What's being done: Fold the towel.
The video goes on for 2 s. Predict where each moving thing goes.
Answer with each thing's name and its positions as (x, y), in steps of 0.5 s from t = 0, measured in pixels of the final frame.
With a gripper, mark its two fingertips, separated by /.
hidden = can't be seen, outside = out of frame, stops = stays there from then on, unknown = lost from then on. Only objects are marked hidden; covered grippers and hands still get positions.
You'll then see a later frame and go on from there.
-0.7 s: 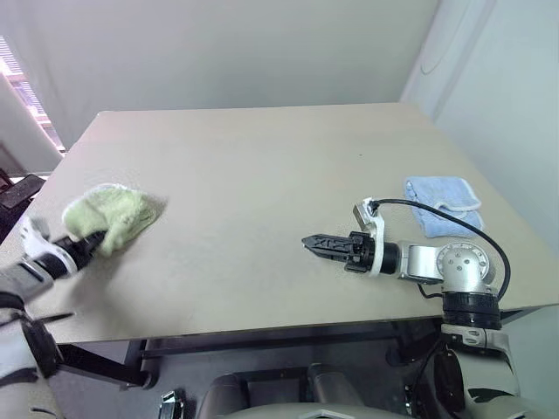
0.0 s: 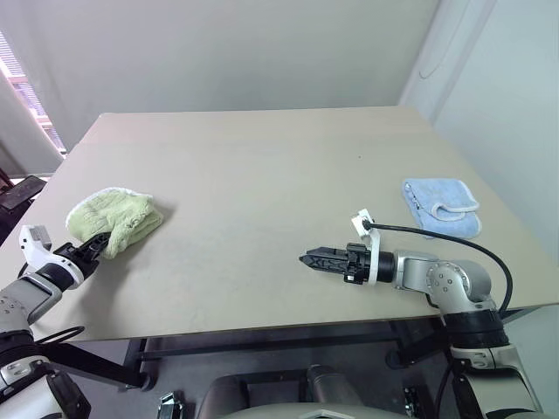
left gripper: (111, 232)/(112, 237) (125, 229)/(124, 235) (104, 237)/(105, 241) (145, 215)/(170, 226) (200, 204)/(223, 223)
right gripper: (306, 252)/(299, 258) (307, 250)/(299, 259) (309, 248)/(302, 259) (330, 210)/(317, 224) (332, 201)/(317, 214)

